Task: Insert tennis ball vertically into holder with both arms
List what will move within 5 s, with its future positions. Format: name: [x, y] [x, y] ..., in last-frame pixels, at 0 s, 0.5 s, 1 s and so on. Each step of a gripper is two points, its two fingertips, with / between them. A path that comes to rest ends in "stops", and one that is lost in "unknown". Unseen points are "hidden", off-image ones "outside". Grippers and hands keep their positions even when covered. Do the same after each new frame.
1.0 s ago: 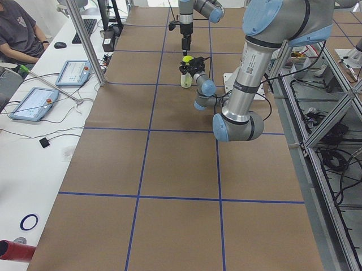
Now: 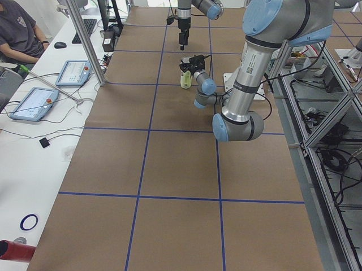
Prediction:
robot's left gripper: [182, 60]/[194, 56] [180, 51]/[193, 47] [170, 57]/[182, 50] [150, 84]/[160, 74] [131, 113]/[140, 102] [124, 137]/[129, 123] [131, 157]/[137, 141] [147, 179]/[153, 160] [162, 186]/[166, 166] [168, 186]/[171, 166] [169, 185]/[171, 166]
robot's right gripper: [183, 50]/[187, 46] [174, 41]/[177, 36] [166, 30]/[168, 24] [160, 24]/[162, 18] [156, 18]/[157, 12] [159, 13]/[159, 8] [161, 10]/[161, 5] [165, 10]/[165, 5] [167, 8]/[167, 3] [169, 6]/[168, 1] [172, 6]/[172, 1]

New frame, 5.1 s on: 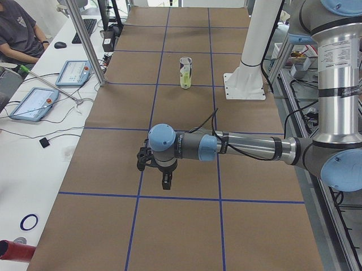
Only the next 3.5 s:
robot's left gripper: [169, 185]/[171, 165] [168, 181]/[171, 162] [169, 178]/[172, 159] [168, 178]/[171, 159] [168, 179]/[172, 160] stops

